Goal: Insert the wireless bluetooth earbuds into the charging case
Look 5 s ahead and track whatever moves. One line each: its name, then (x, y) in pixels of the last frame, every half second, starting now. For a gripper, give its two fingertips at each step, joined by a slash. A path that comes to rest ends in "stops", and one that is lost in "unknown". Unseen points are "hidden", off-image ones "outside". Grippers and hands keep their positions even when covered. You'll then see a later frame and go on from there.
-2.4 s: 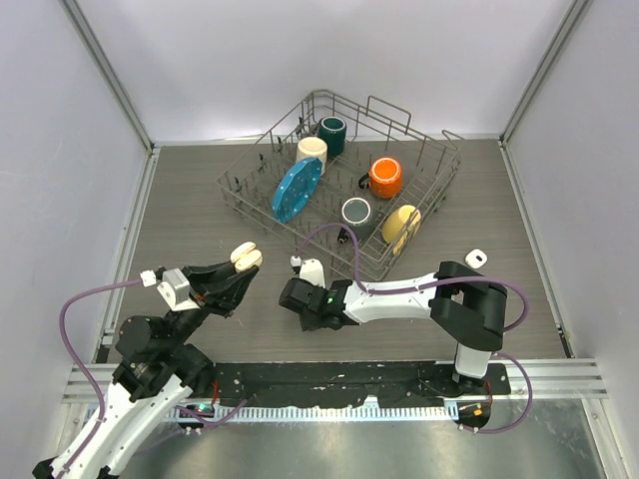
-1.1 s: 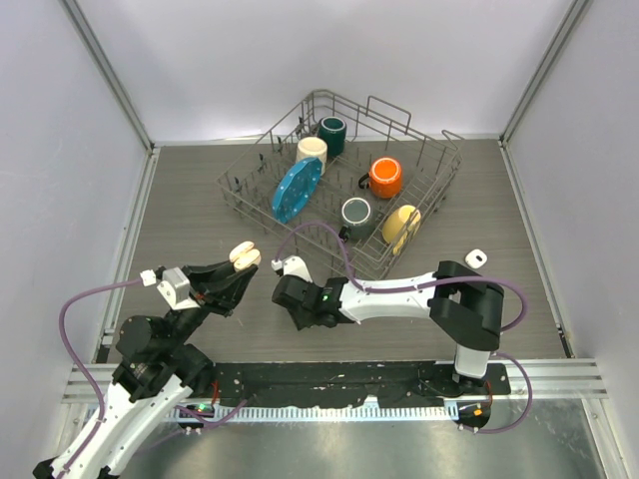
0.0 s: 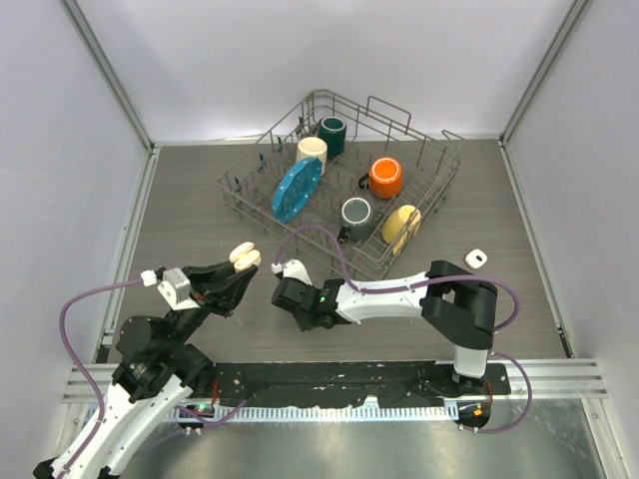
cream charging case: (246, 256) (246, 256) (254, 252) (265, 252) stops
cream earbud: hidden hidden (313, 257) (299, 253) (286, 243) hidden hidden hidden hidden hidden hidden
robot's left gripper: (249, 258)/(255, 265) (249, 258)/(256, 264) (256, 253)/(263, 259) (269, 253)/(275, 260) (276, 255)/(281, 263) stops
robot's right gripper: (303, 319)/(309, 316) (309, 306)/(315, 303) (311, 270)/(318, 268) (299, 250)/(305, 247) (282, 244)/(289, 240) (268, 244)/(274, 241) (267, 248)/(273, 245) (264, 248)/(270, 245) (265, 252)/(271, 248) (265, 249)/(271, 246) (259, 253)/(275, 244)

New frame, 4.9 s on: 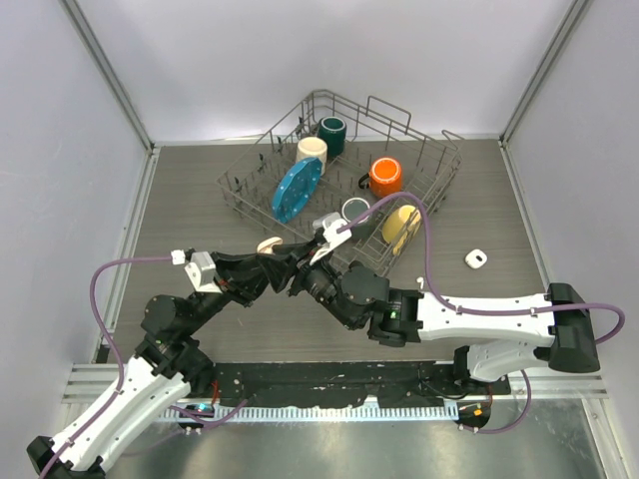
cream charging case: (271, 251) (270, 251) (268, 253) (262, 255) (260, 258) (263, 262) (275, 266) (283, 269) (282, 265) (277, 285) (274, 296)
robot's left gripper: (276, 253)/(281, 261) (275, 253)/(280, 260) (272, 255)/(277, 262) (267, 257)/(273, 264) (262, 261)/(268, 268) (267, 264)/(272, 271) (278, 270)/(283, 278) (285, 266)/(289, 275) (283, 261)/(288, 268) (278, 290)/(283, 290) (274, 303)/(279, 301)
robot's right gripper: (260, 253)/(274, 244) (263, 246)/(283, 235) (293, 223)/(315, 213) (316, 212)/(346, 207) (312, 224)/(342, 220) (299, 219)/(330, 215) (289, 217)/(318, 213) (276, 247)/(302, 240) (317, 248)/(344, 244) (374, 221)/(401, 228) (385, 230)/(415, 237)

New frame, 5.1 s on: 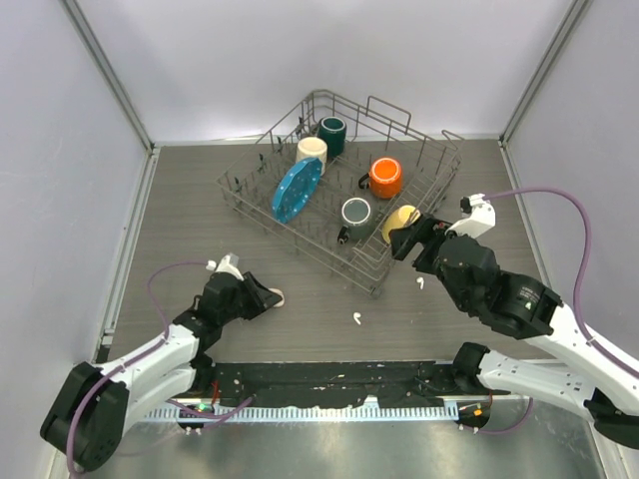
robot's left gripper: (274, 299)/(279, 296) (275, 298)/(281, 294) (256, 302)/(270, 292) (236, 290)/(263, 275) (230, 275)/(255, 265) (233, 283)/(260, 274) stops
robot's right gripper: (392, 232)/(423, 240) (428, 228)/(463, 244) (436, 225)/(470, 243) (448, 223)/(479, 244) (473, 227)/(498, 255) (471, 241)/(491, 266) (477, 241)/(495, 261) (476, 242)/(490, 258) (473, 248)/(487, 262) (464, 247)/(484, 261) (468, 249)/(481, 259)

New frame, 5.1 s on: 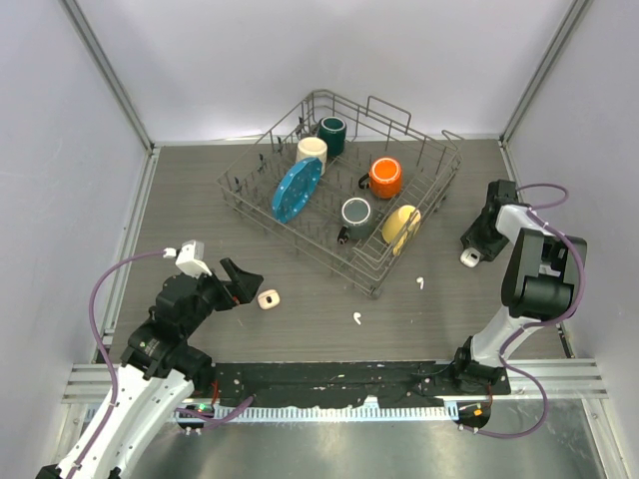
robot's left gripper: (233, 282)/(261, 276) (233, 282)/(260, 276) (226, 277)/(249, 267) (223, 278)/(246, 263) (218, 276)/(247, 267) (217, 276)/(248, 271) stops
robot's right gripper: (468, 249)/(481, 259) (467, 253)/(477, 266) (464, 250)/(474, 263) (461, 247)/(472, 261) (458, 243)/(473, 261) stops

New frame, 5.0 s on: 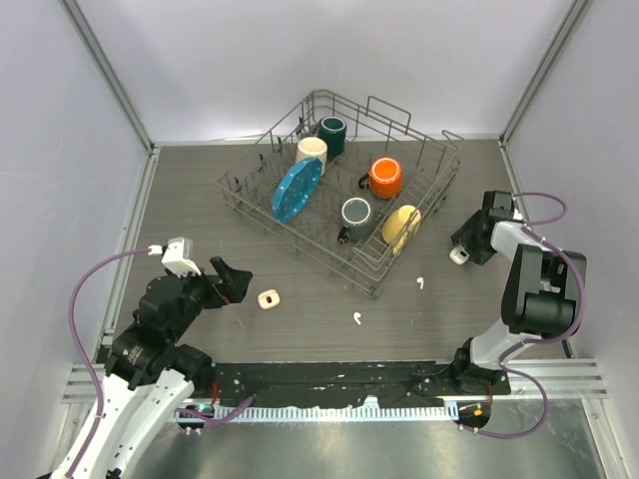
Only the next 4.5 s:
white charging case: (459, 253) (456, 260) (456, 244) (455, 223) (451, 199) (389, 207) (357, 208) (354, 206) stops
robot's left gripper: (220, 276)/(250, 272) (222, 275)/(252, 271) (221, 270)/(245, 263) (218, 255)/(246, 247) (221, 253)/(250, 246) (255, 236)/(287, 236) (308, 233)/(346, 251) (318, 221)/(356, 238) (325, 211)/(363, 228) (331, 203)/(364, 217)
robot's right gripper: (456, 246)/(470, 259) (456, 248)/(469, 259) (456, 228)/(467, 241) (461, 215)/(469, 229) (458, 183)/(462, 196) (397, 190)/(401, 203) (359, 191)/(363, 205) (355, 191)/(358, 205) stops

